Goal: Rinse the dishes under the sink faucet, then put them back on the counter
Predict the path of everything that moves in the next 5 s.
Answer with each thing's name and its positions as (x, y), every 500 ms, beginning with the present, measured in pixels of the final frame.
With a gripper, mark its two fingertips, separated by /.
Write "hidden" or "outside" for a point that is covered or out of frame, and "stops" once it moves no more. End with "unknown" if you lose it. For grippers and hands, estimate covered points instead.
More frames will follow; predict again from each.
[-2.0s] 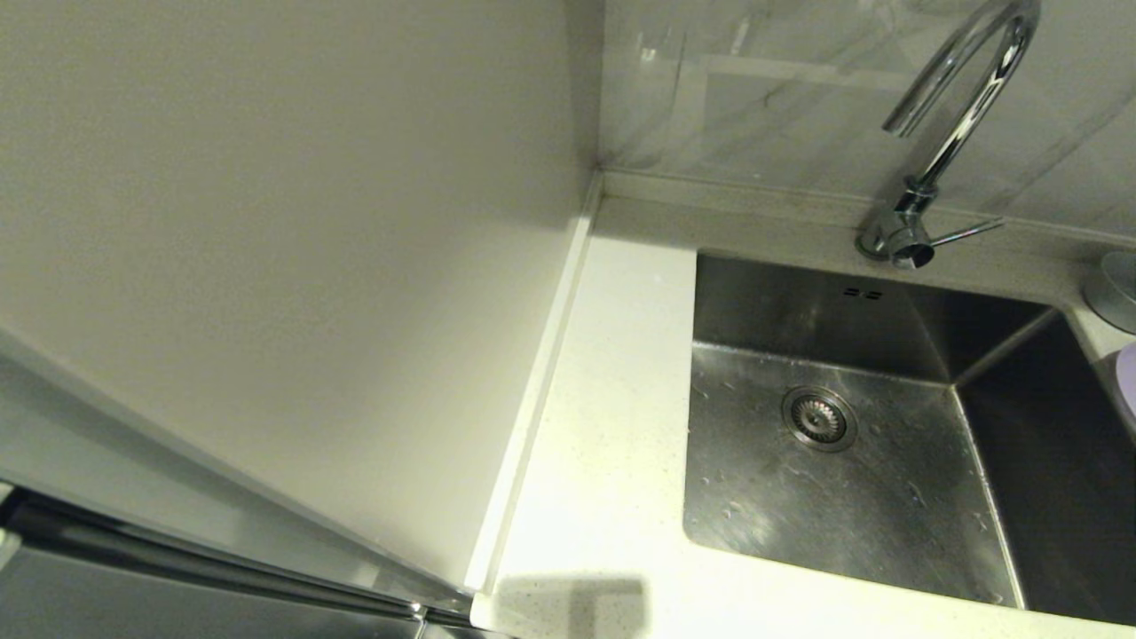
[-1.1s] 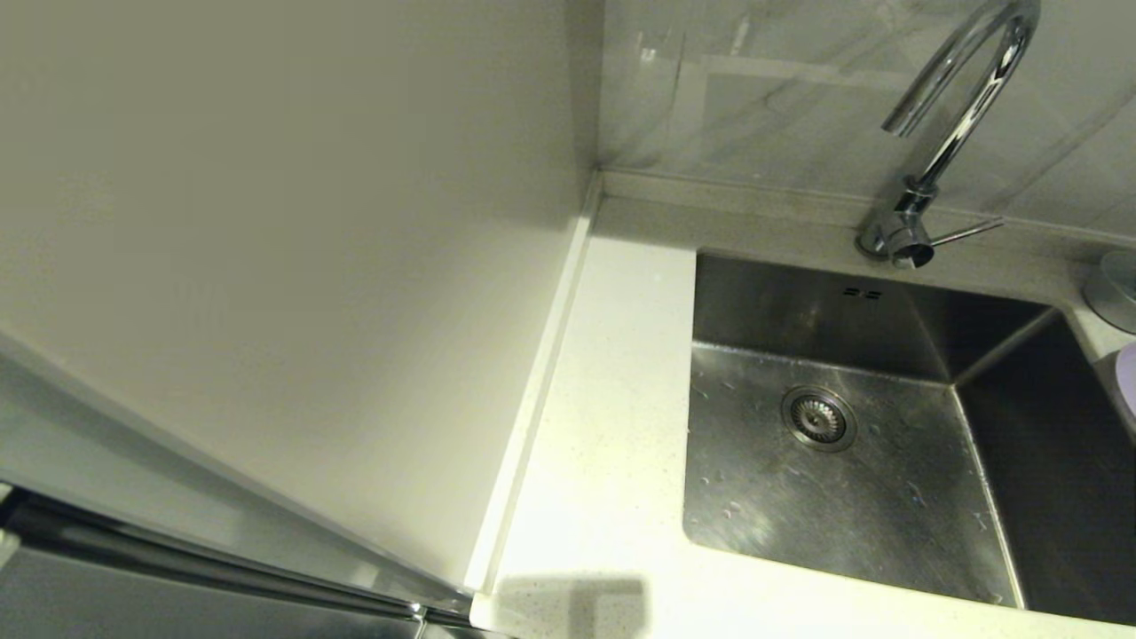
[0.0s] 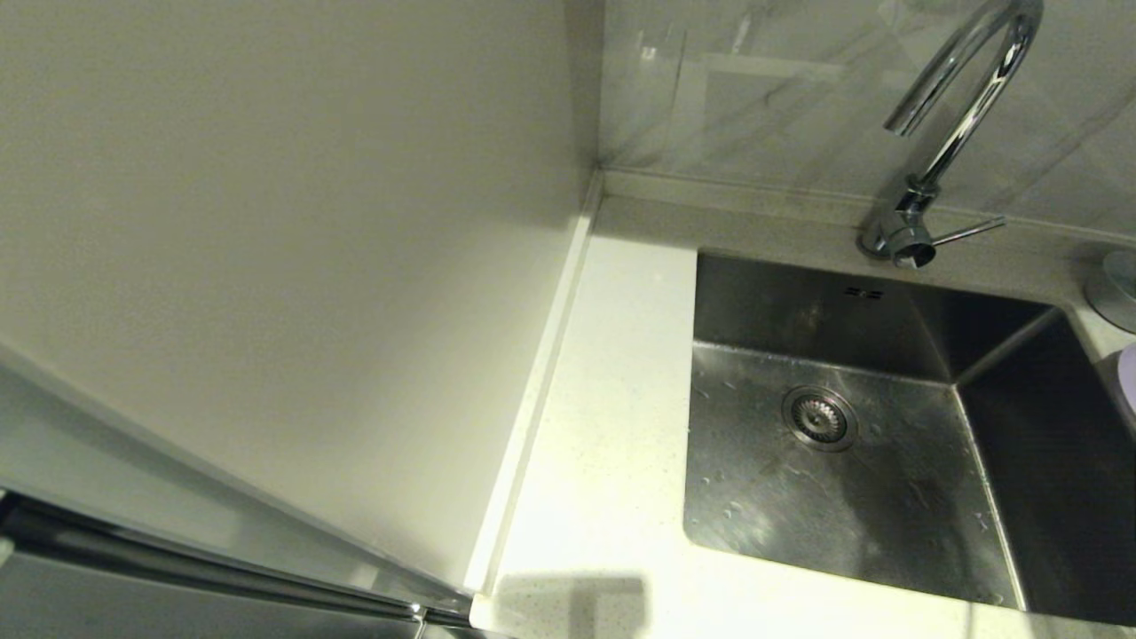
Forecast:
robot's right gripper: outside outside (1113, 276)/(1116, 274) (1019, 312)/(1022, 313) (1010, 276)/(1013, 276) (993, 267)/(1065, 259) (1043, 234)/outside (1059, 258)/outside (1115, 271)/outside (1125, 280)/outside (1117, 322)/outside

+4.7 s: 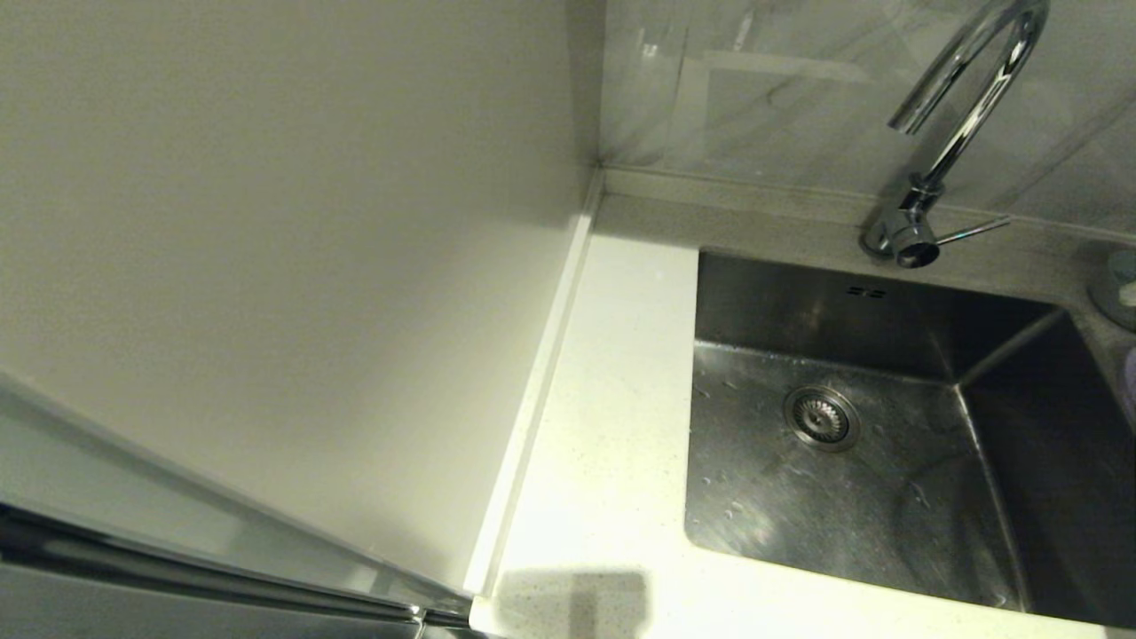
robot's right gripper: (1121, 298)/outside (1106, 324)/outside (1088, 307)/outside (1083, 314)/outside (1099, 311)/outside (1120, 310)/(1122, 309) outside outside outside outside (1123, 450)/(1126, 450)

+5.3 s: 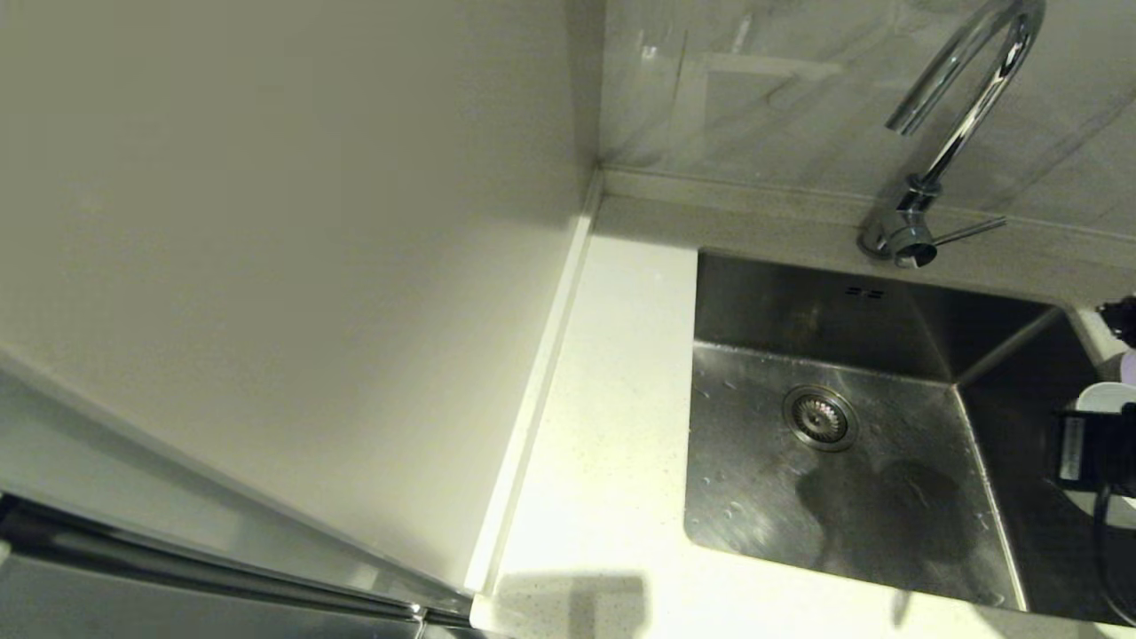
pale grey bowl: (1118, 454) (1023, 407) (975, 396) (955, 411) (953, 404) (950, 403) (945, 401) (941, 410) (936, 414) stops
robot's right gripper: (1054, 430)/(1057, 430) (948, 385)/(951, 386) (912, 376)/(914, 376) (895, 381)/(897, 381) (899, 373)/(901, 373) (901, 375)/(903, 375) (900, 377)/(901, 377) (896, 379)/(897, 380) (898, 393)/(900, 393) (895, 392)/(896, 392) (888, 382)/(908, 389)

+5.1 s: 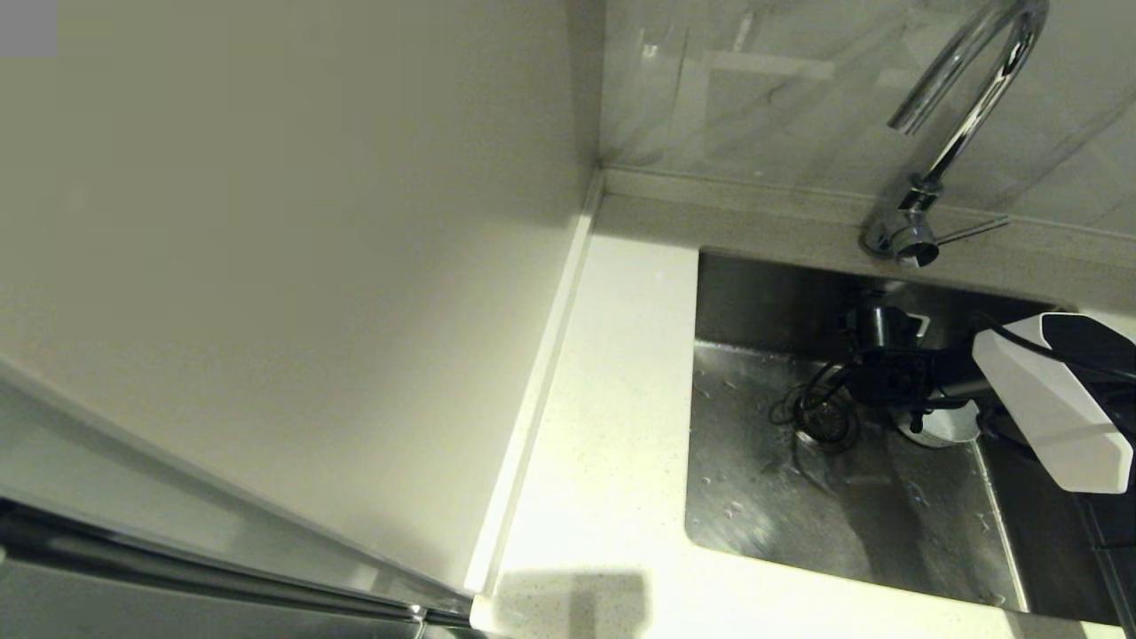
robot's right gripper: (885, 380)/(912, 389) (878, 375)/(929, 392) (938, 351)/(1020, 387) outside outside outside outside (1126, 445)/outside (1105, 446)/outside (1082, 425)/outside (1080, 411)/outside

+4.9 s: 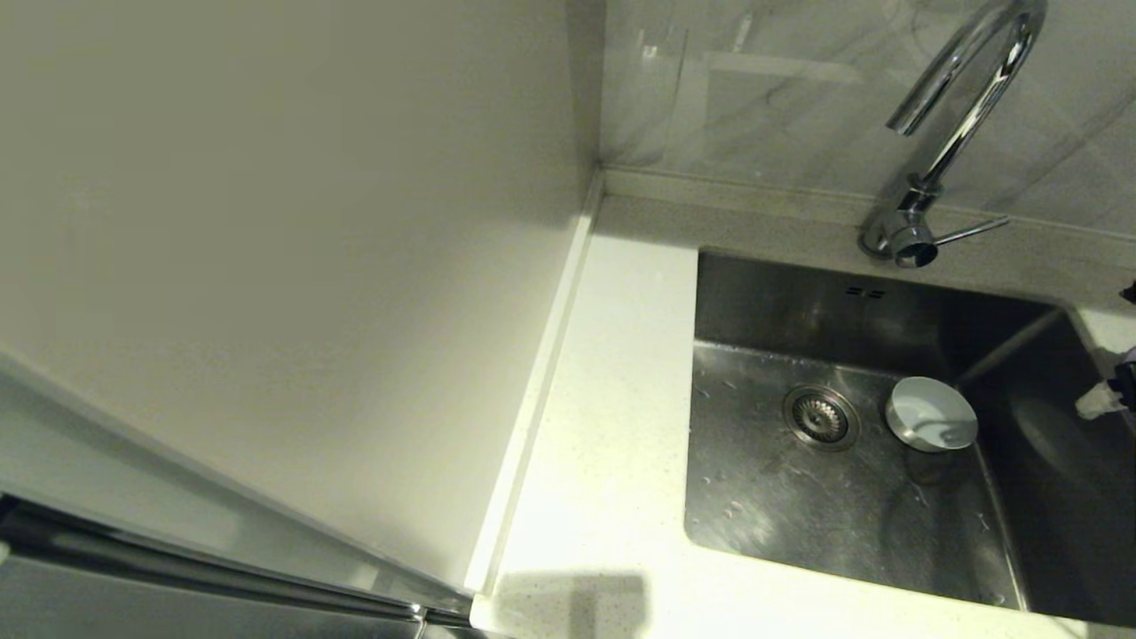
purple plate: (1132, 380) (1132, 380) (1132, 380) hidden hidden (1129, 394) (1101, 418) (1060, 453) (1019, 489) (997, 497) (979, 502)
robot's right gripper: (1079, 411)/outside (1092, 412)/outside (1107, 420)/outside outside outside outside (1033, 439)/(1040, 438) (978, 448)/(985, 447) (951, 469)/(958, 469) (909, 478)/(915, 478) (899, 480)/(906, 480)

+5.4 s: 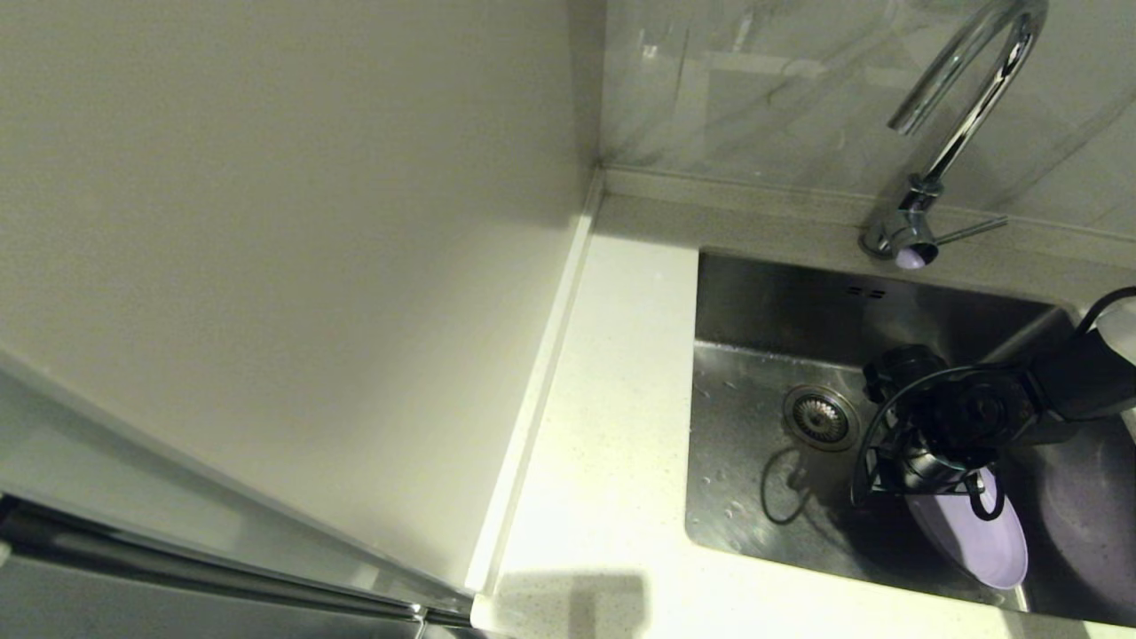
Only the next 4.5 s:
purple plate: (964, 506) (954, 502) (944, 507) stops
robot's right gripper: (897, 484)/(903, 484) (888, 482)/(894, 482) (871, 479)/(910, 480) (873, 466)/(938, 469) (957, 446)/(1055, 449) outside outside outside outside outside

